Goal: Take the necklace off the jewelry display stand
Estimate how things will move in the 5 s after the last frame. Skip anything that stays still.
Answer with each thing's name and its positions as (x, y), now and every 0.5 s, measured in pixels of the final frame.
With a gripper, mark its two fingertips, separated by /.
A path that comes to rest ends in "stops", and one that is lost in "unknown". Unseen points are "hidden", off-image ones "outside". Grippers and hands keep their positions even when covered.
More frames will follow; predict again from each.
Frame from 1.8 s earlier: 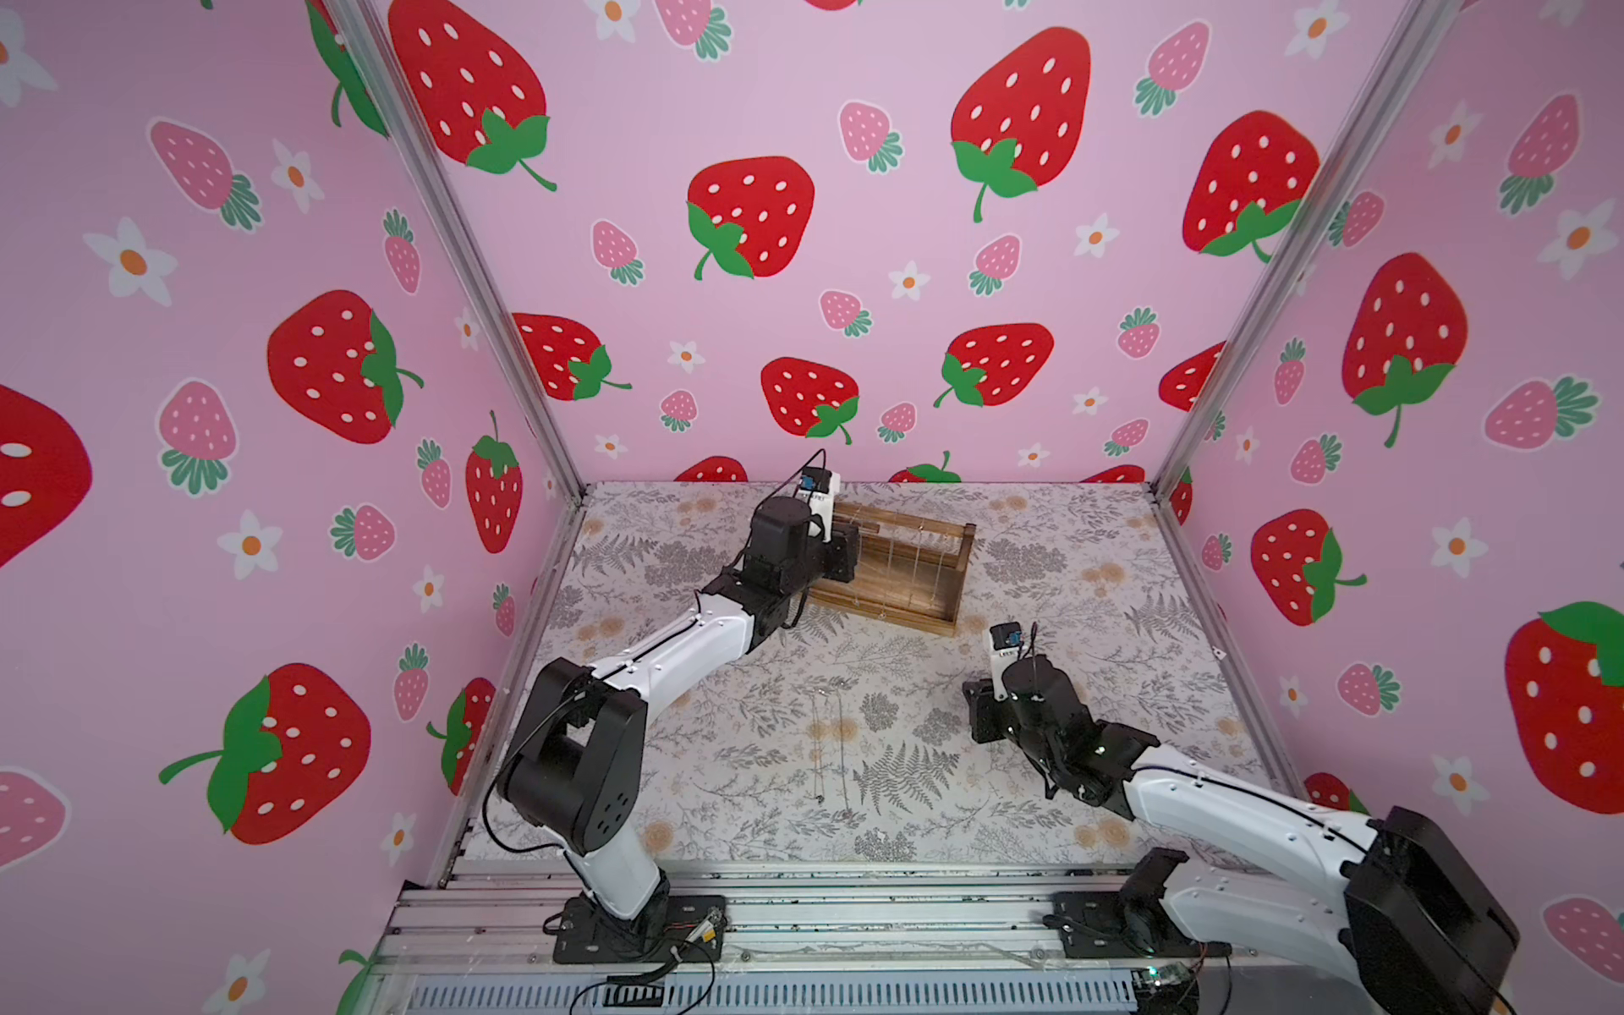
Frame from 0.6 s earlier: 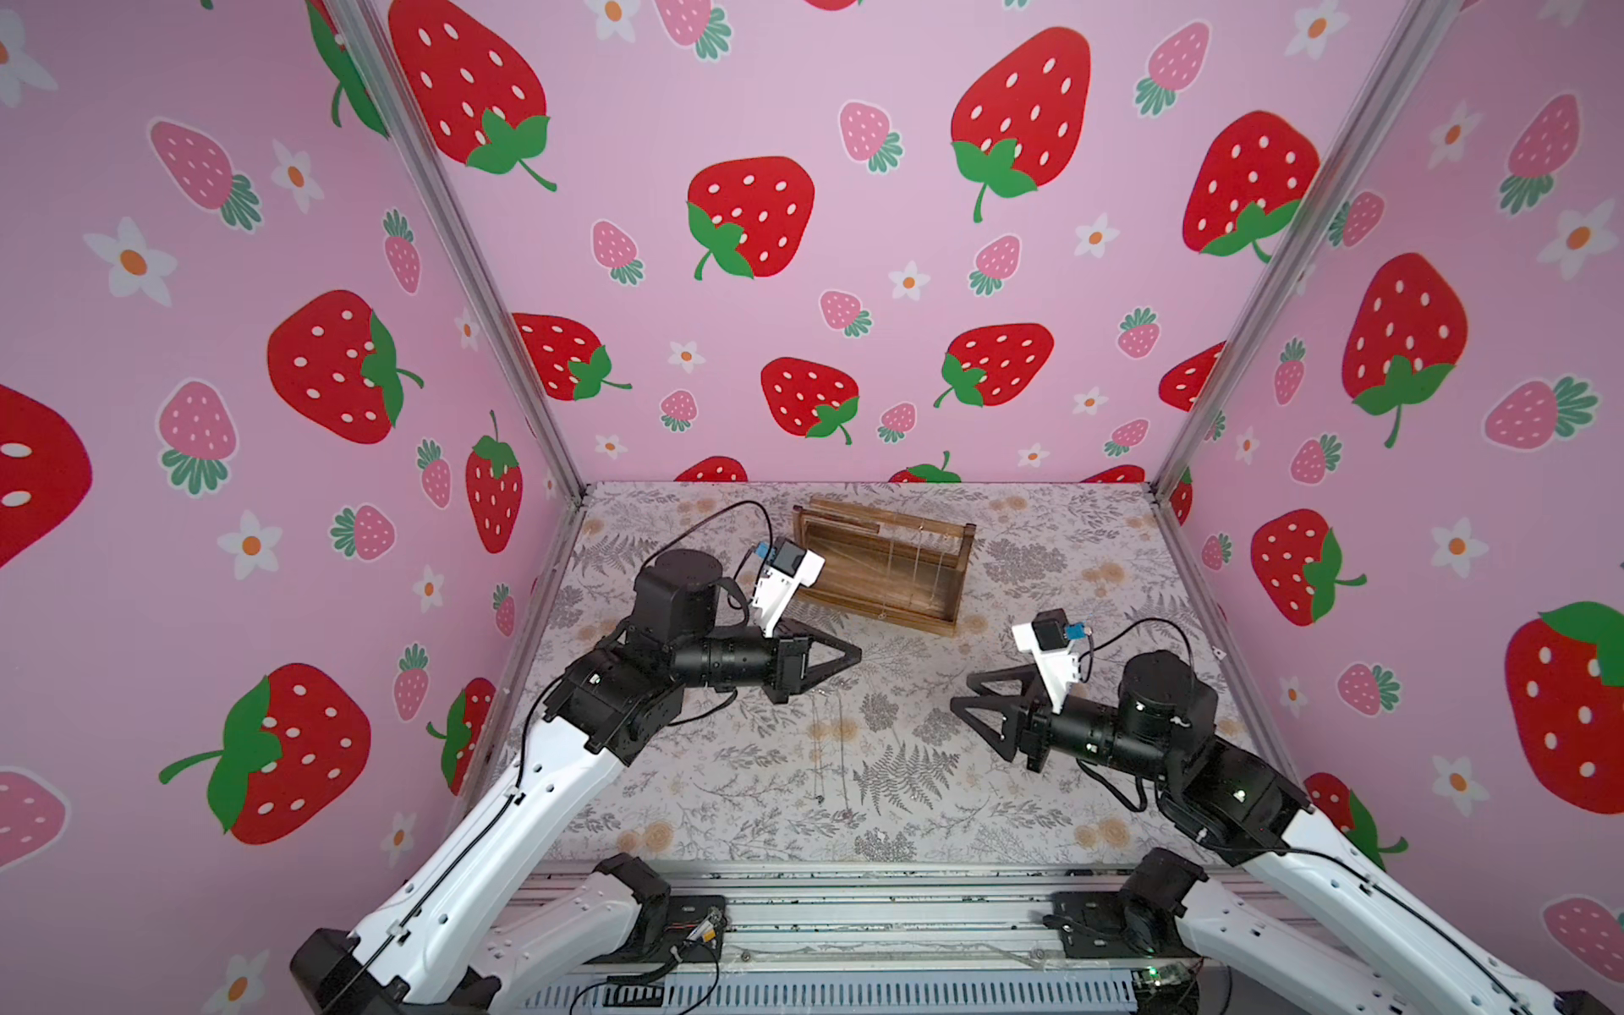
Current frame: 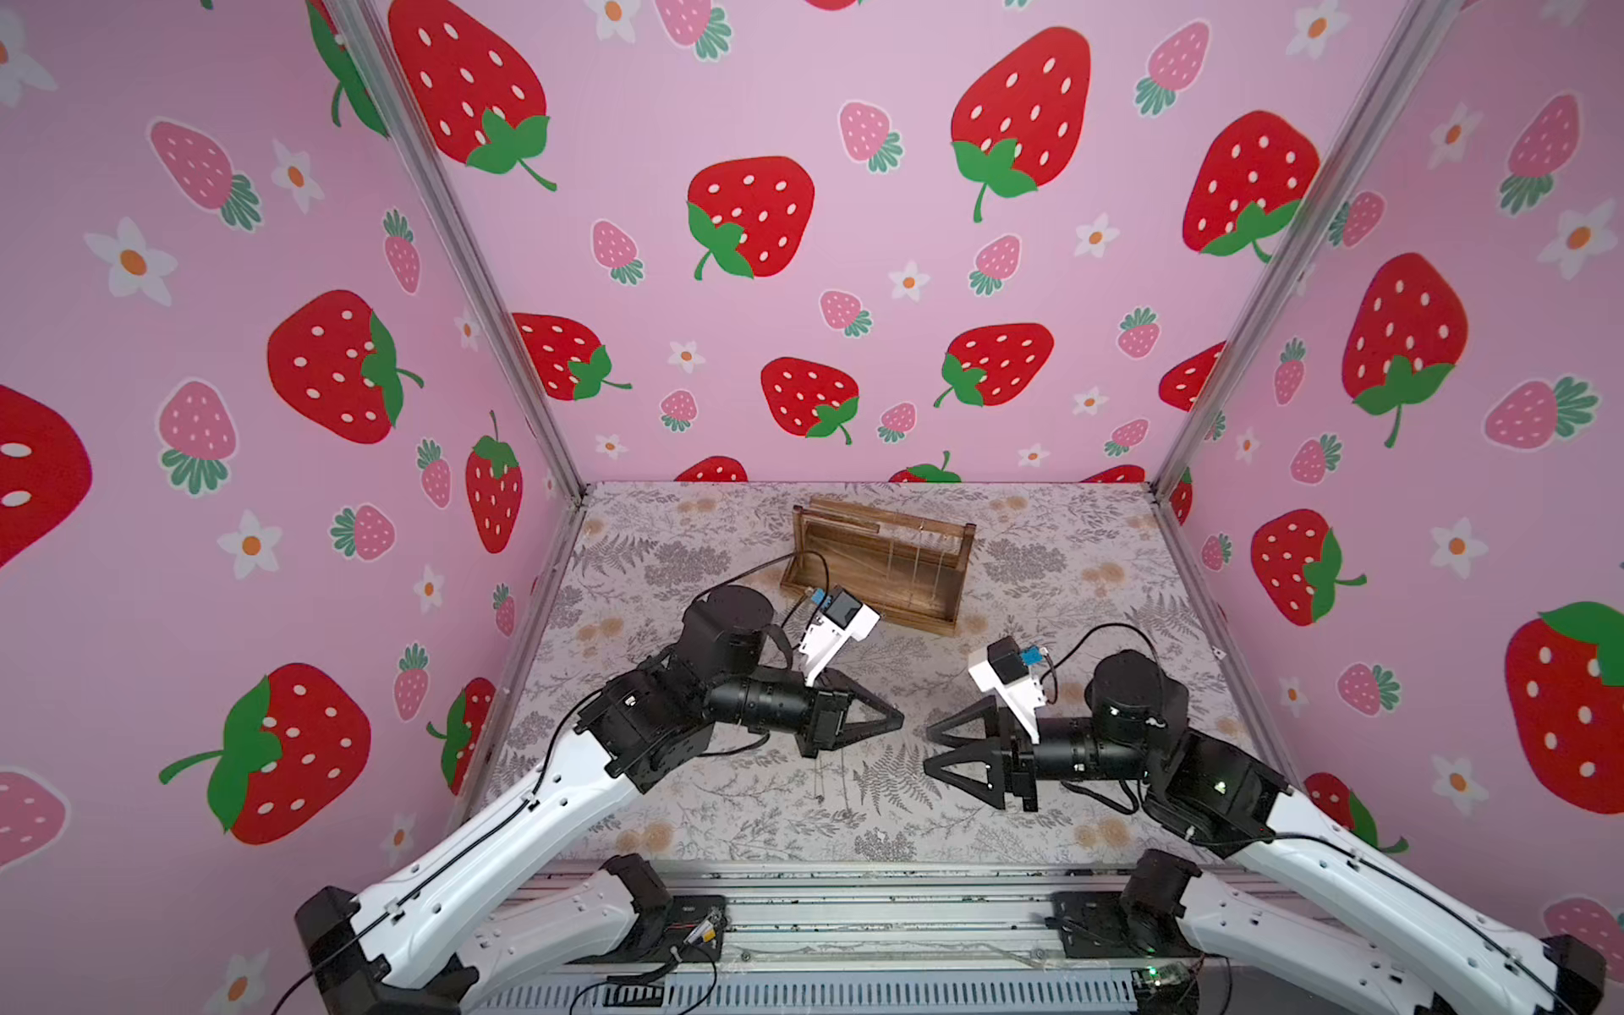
thin chain necklace: (891, 782) (903, 792) (910, 794) (911, 792) (910, 792) (908, 792) (906, 794) (903, 797) (897, 800) (886, 806) (882, 817)
robot's left gripper: (901, 721)/(902, 722) (917, 737)/(918, 738) (923, 734)/(924, 735) (925, 734)/(926, 734) (924, 731)/(925, 732) (919, 733)/(920, 734) (923, 739)/(924, 739) (923, 737)/(923, 738) (879, 707)/(901, 729) (759, 688)/(811, 733) (749, 703)/(799, 749)
robot's right gripper: (927, 767)/(928, 736) (923, 767)/(924, 735) (918, 757)/(920, 739) (916, 769)/(918, 750) (918, 759)/(919, 758) (919, 762)/(922, 745) (907, 767)/(910, 748) (908, 752)/(908, 751) (909, 752)/(909, 751) (897, 766)/(897, 765) (893, 770)/(893, 770)

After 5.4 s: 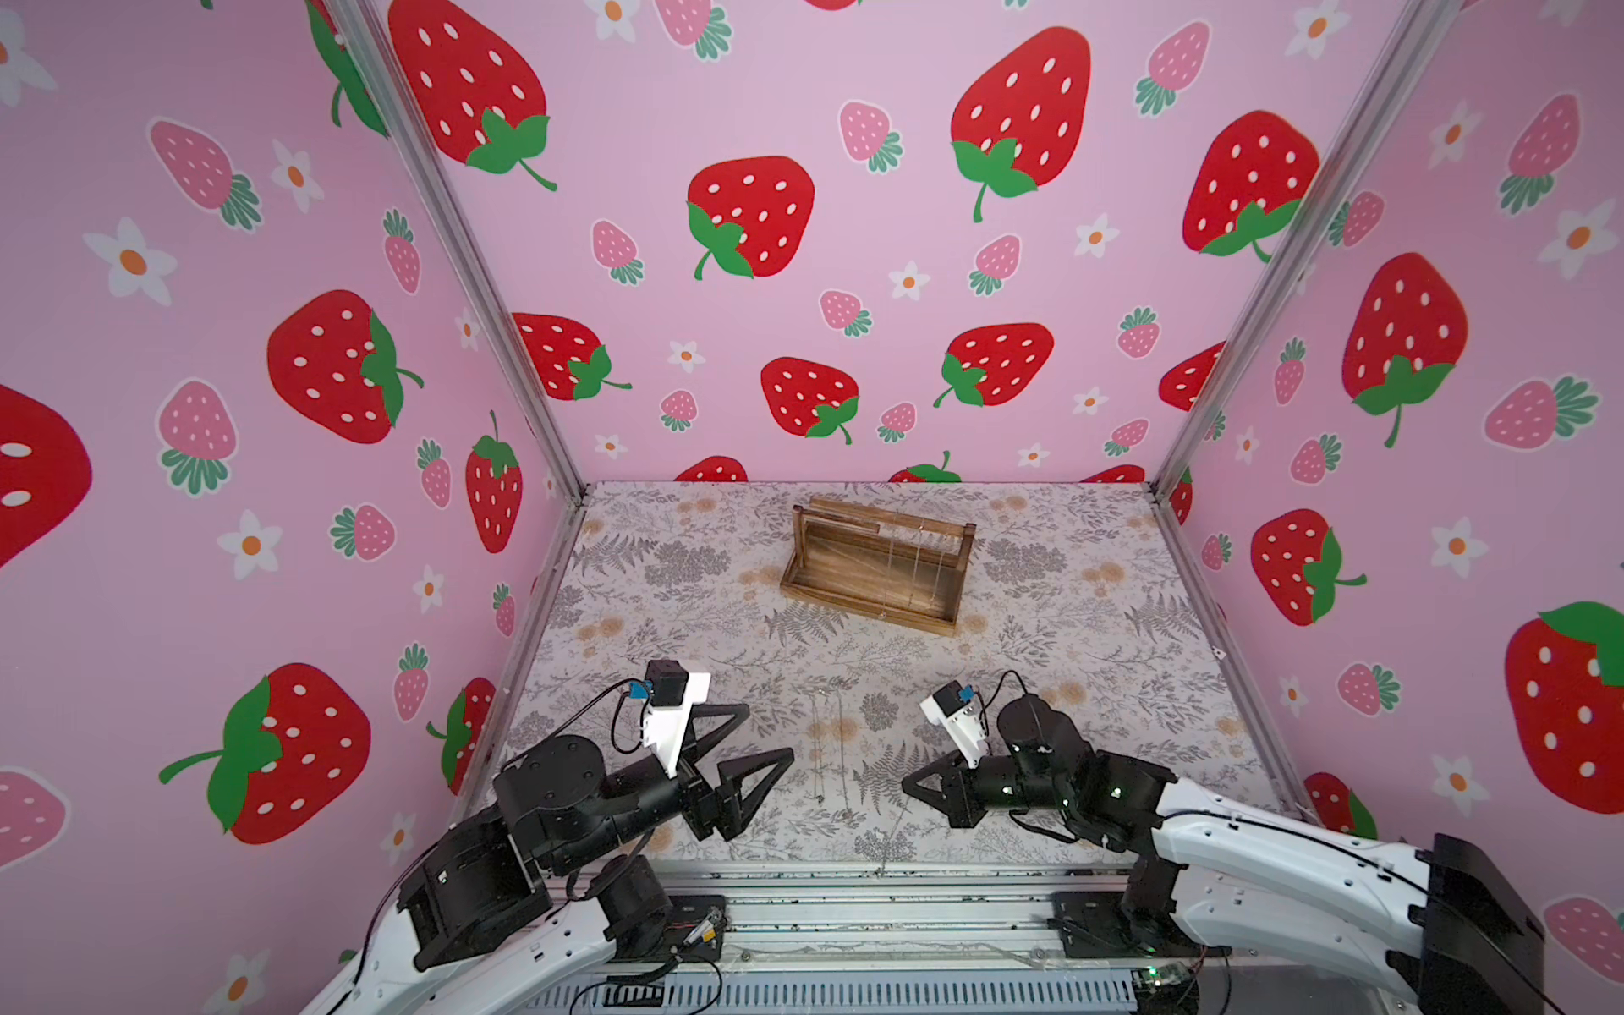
thin chain necklace: (891, 827) (894, 821) (881, 815) (880, 809) (870, 789) (867, 773) (872, 770) stops
robot's left gripper: (751, 712)/(792, 754) (742, 717)/(782, 756) (738, 719)/(778, 758) (736, 720)/(776, 758) (744, 719)/(787, 757) (753, 703)/(800, 745) (749, 695)/(796, 738) (750, 694)/(797, 738) (752, 696)/(798, 740) (784, 673)/(830, 706) (864, 552)/(899, 561)
robot's right gripper: (903, 788)/(903, 788) (894, 774)/(894, 774) (889, 772)/(889, 772) (884, 772)/(885, 771) (865, 747)/(866, 747) (860, 716)/(861, 716) (863, 706)/(864, 706) (858, 698)/(859, 698) (857, 698)/(862, 697) (905, 659)/(917, 656) (1017, 694)/(1032, 691)

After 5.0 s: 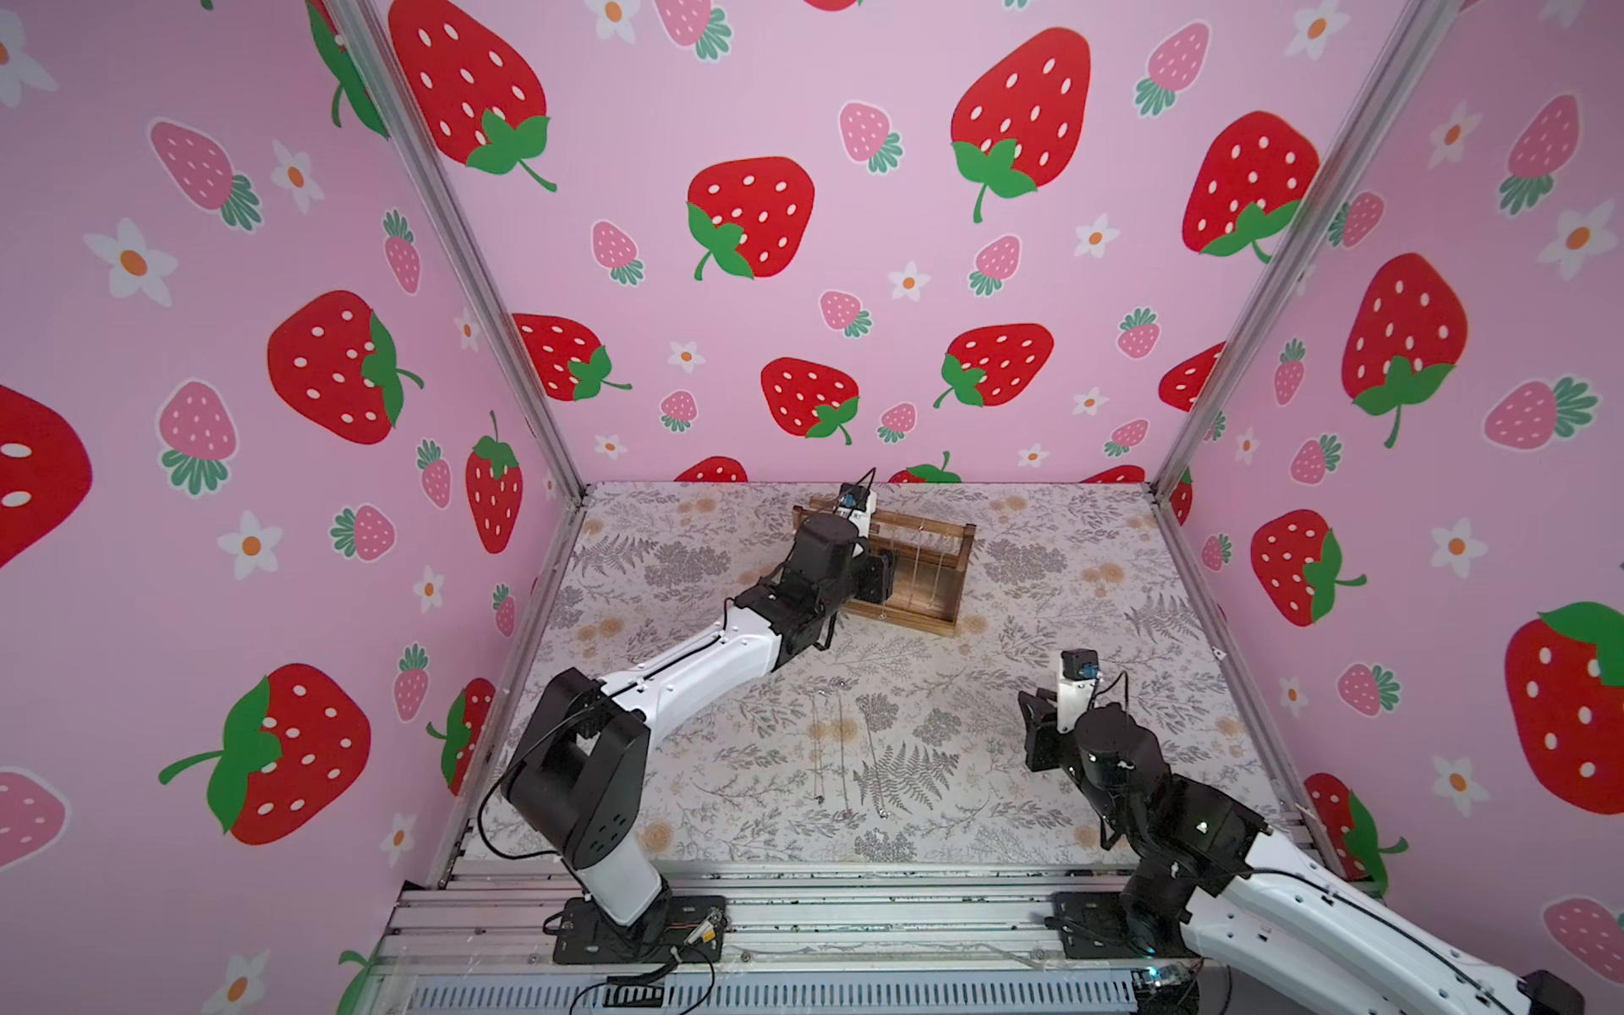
thin chain necklace: (891, 551) (892, 549) (893, 547) (893, 546) (893, 546) (893, 546) (891, 546) (891, 546) (890, 545) (879, 542) (843, 542)
robot's left gripper: (865, 543)/(900, 551) (876, 523)/(903, 529) (888, 526)/(888, 527) (872, 561)/(873, 561) (866, 561)/(883, 564) (872, 539)/(891, 544) (870, 530)/(885, 533) (874, 526)/(886, 529) (880, 522)/(889, 524) (880, 522)/(882, 522) (822, 498)/(823, 498)

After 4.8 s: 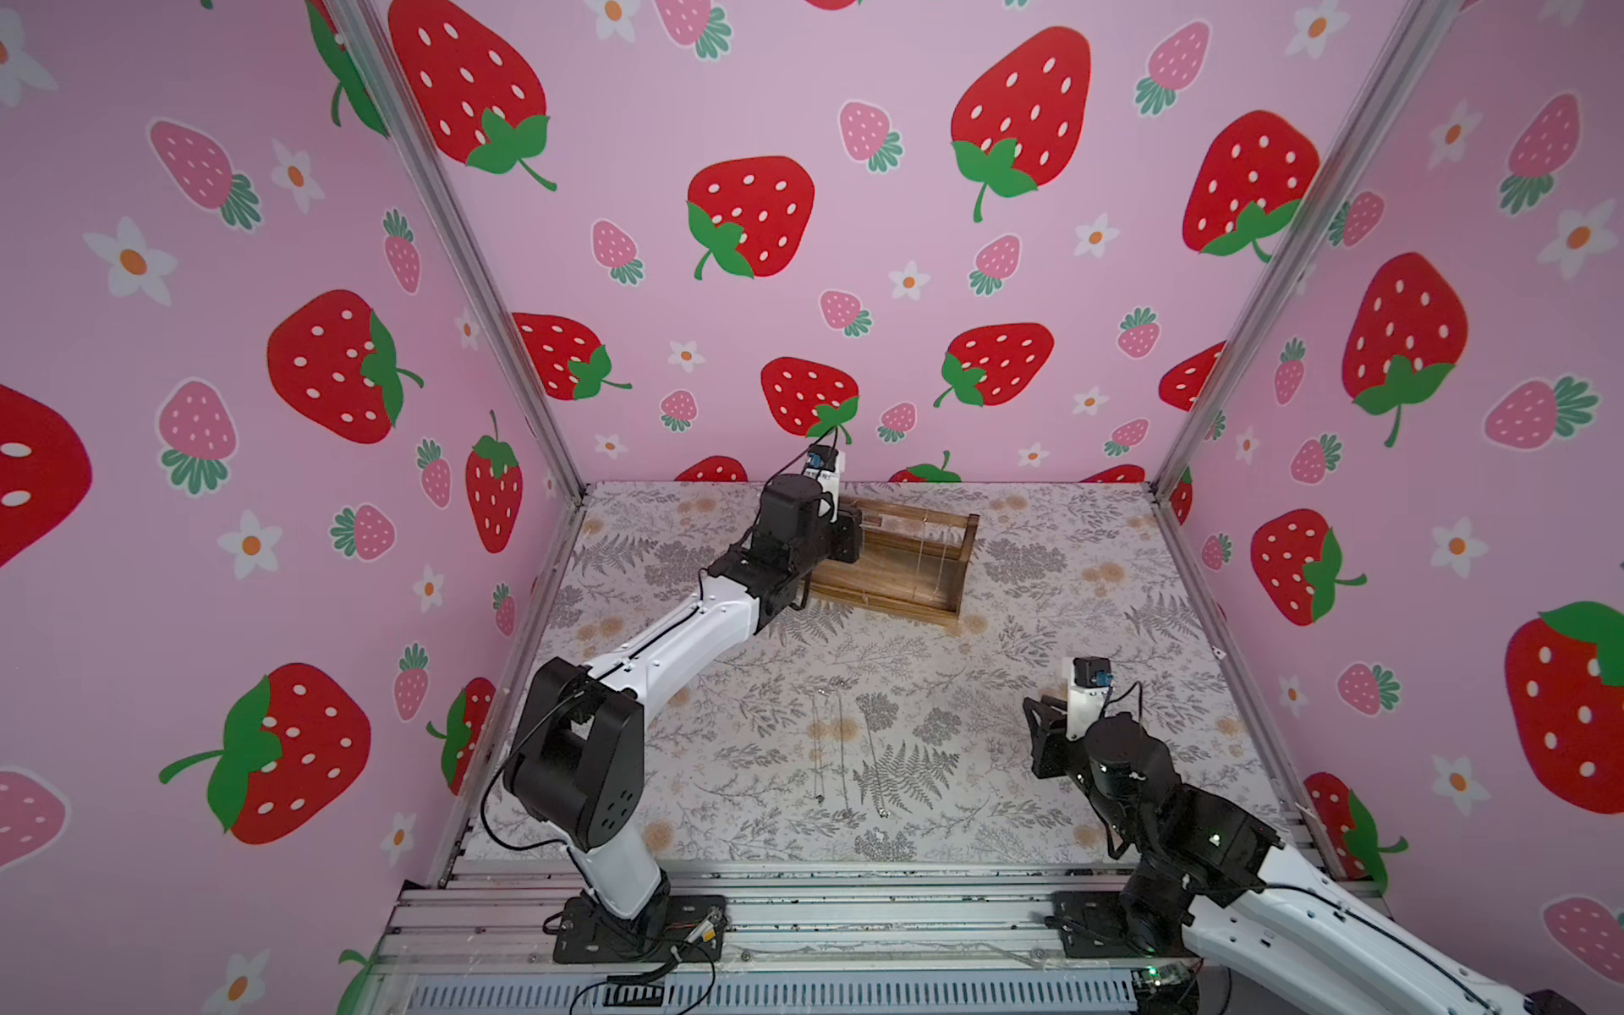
thin chain necklace: (865, 540) (809, 543) (851, 626) (893, 709) (924, 767) (936, 786) stops
robot's left gripper: (853, 509)/(853, 509) (778, 500)/(779, 500) (821, 551)/(822, 552) (892, 669)/(892, 669) (936, 709)/(936, 710) (955, 734)/(955, 735) stops
robot's right gripper: (1024, 703)/(1039, 701) (1018, 705)/(1033, 703) (950, 711)/(961, 700) (949, 744)/(957, 728) (929, 784)/(930, 762) (939, 784)/(941, 763) (941, 770)/(944, 751) (952, 764)/(956, 745) (944, 761)/(948, 742) stops

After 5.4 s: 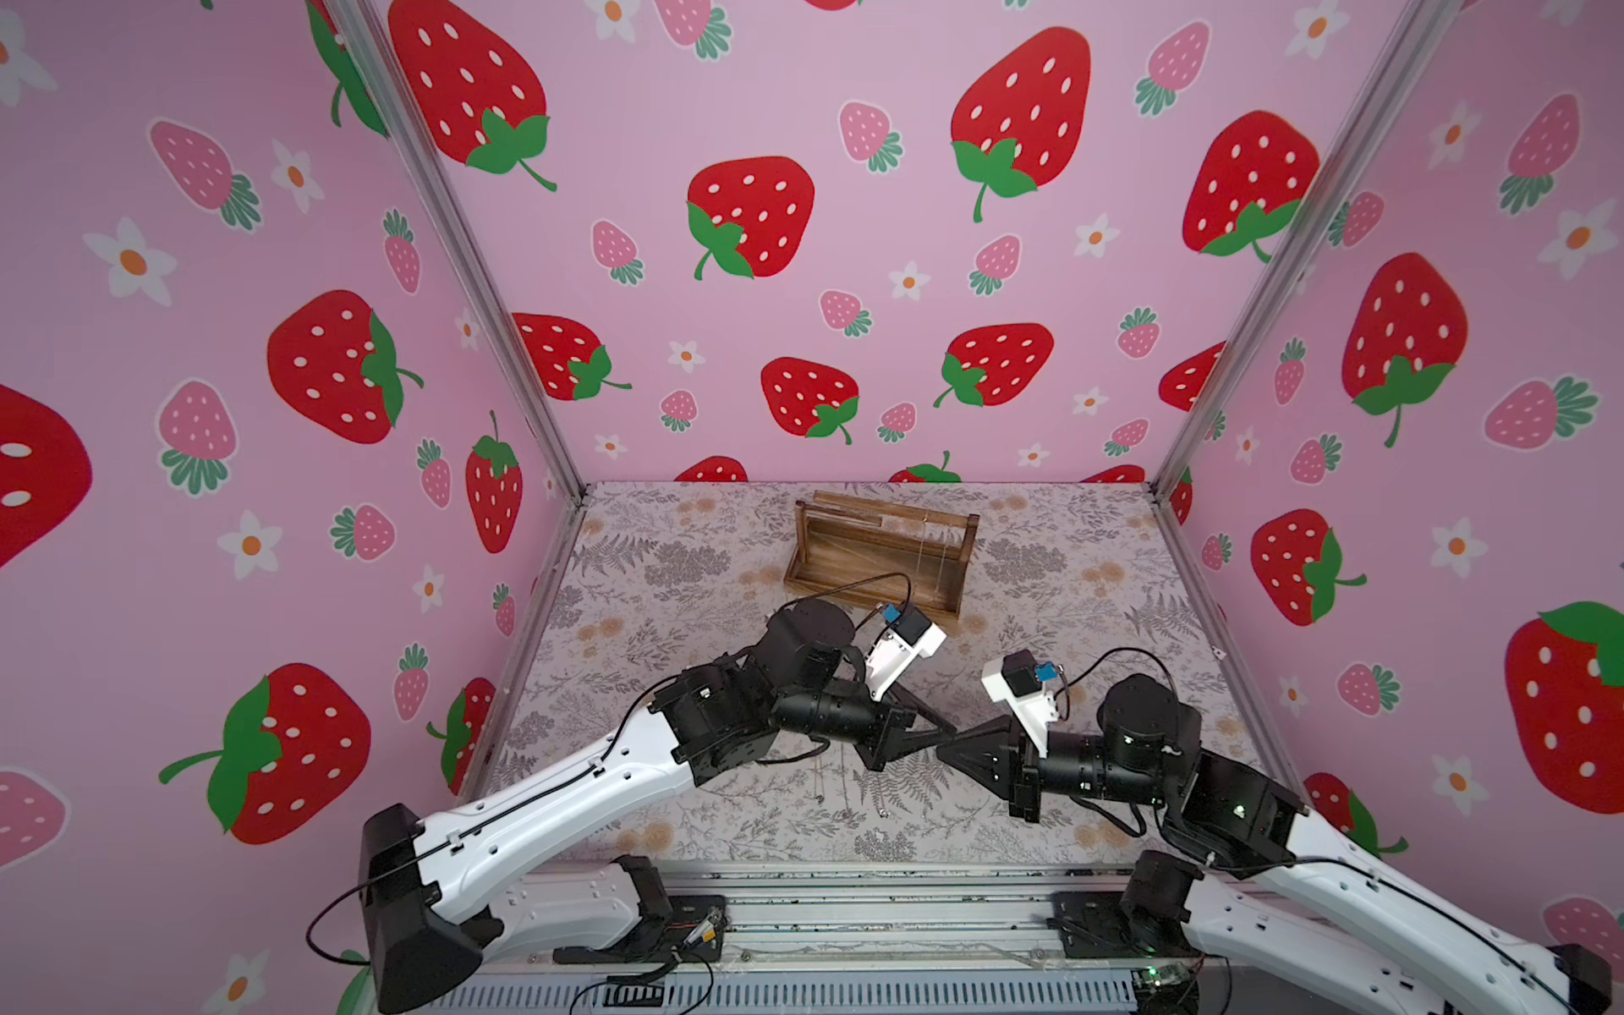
thin chain necklace: (939, 792) (936, 792) (933, 793) (924, 798) (919, 802) (916, 803) (911, 794) (905, 777) (911, 756) (912, 748) (913, 741)
robot's left gripper: (952, 734)/(953, 734) (952, 734)/(953, 734) (953, 734)/(953, 735) (916, 698)/(935, 719) (795, 703)/(816, 721) (729, 736)/(748, 752) stops
robot's right gripper: (937, 754)/(938, 751) (937, 758)/(941, 742) (933, 748)/(933, 746) (936, 756)/(936, 755) (933, 754)/(933, 754) (928, 754)/(929, 754) (920, 755)/(920, 755) (896, 734)/(897, 733) (892, 697)/(893, 697) (911, 683)/(912, 682) (910, 683)/(911, 683)

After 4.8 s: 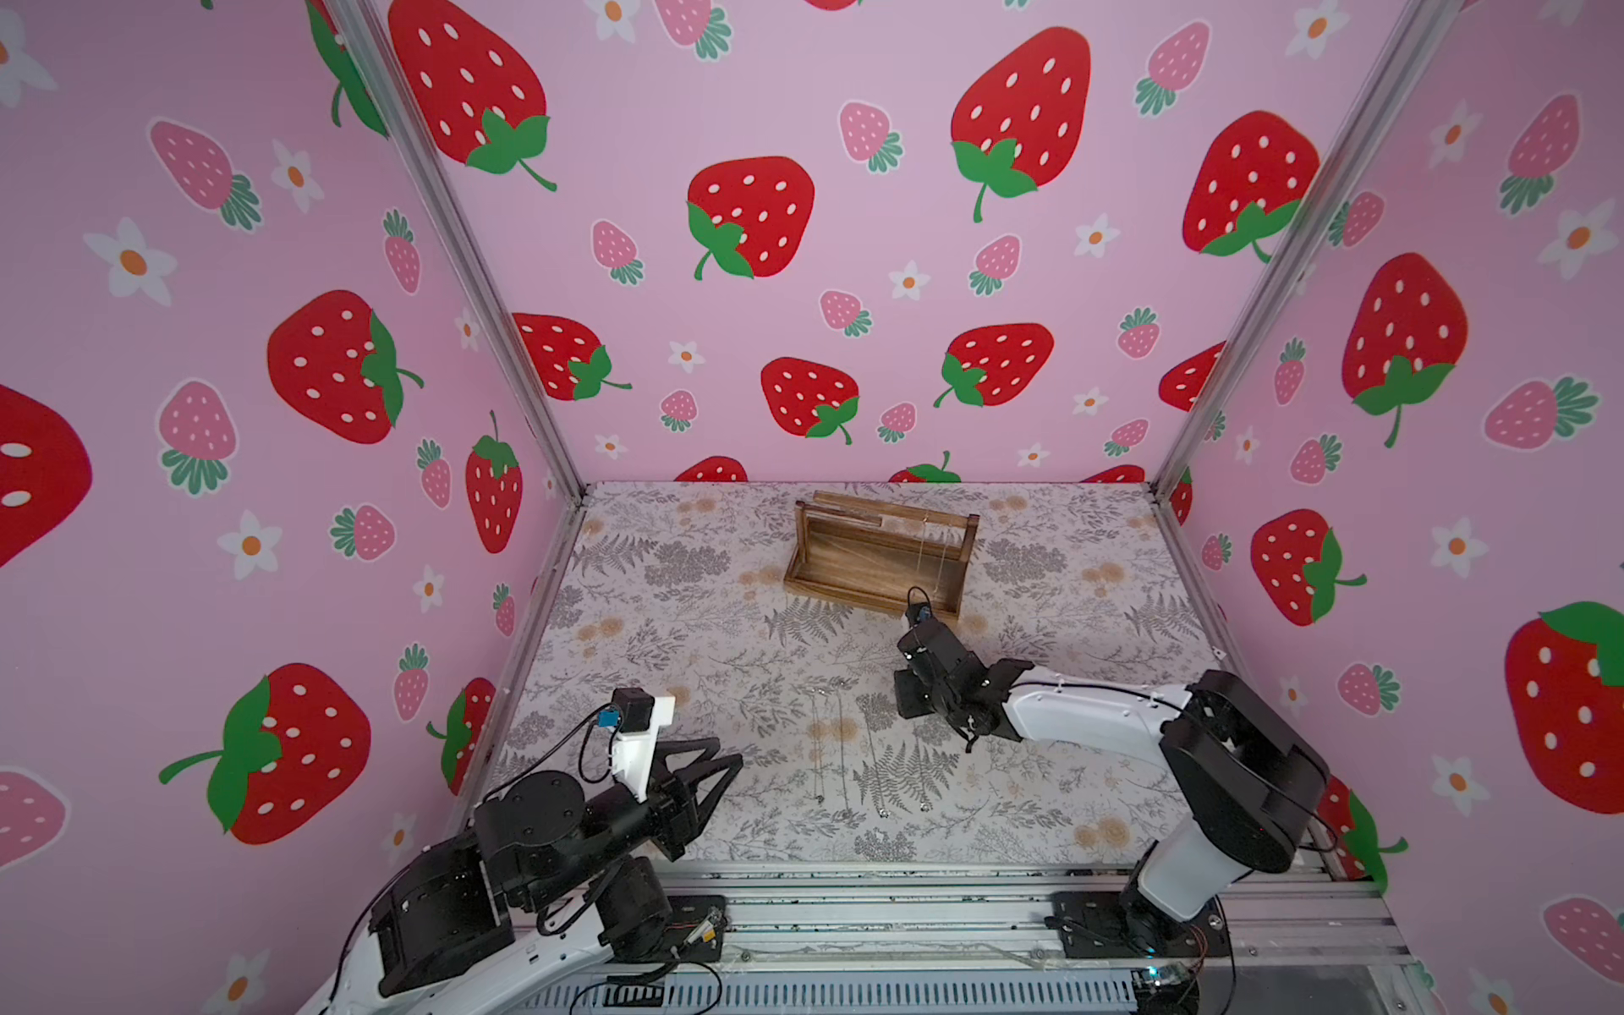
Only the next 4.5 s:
robot's left gripper: (721, 744)/(742, 759) (722, 745)/(743, 760) (723, 745)/(743, 761) (724, 746)/(745, 762) (724, 746)/(745, 762) (735, 736)/(762, 754) (872, 628)/(888, 633) (911, 538)/(930, 543) (921, 529)/(937, 534) (928, 525)/(933, 527)
robot's right gripper: (909, 677)/(909, 677) (908, 682)/(909, 682) (905, 682)/(906, 682) (903, 683)/(909, 682) (898, 683)/(914, 680) (899, 646)/(940, 638) (1004, 702)/(1047, 695) stops

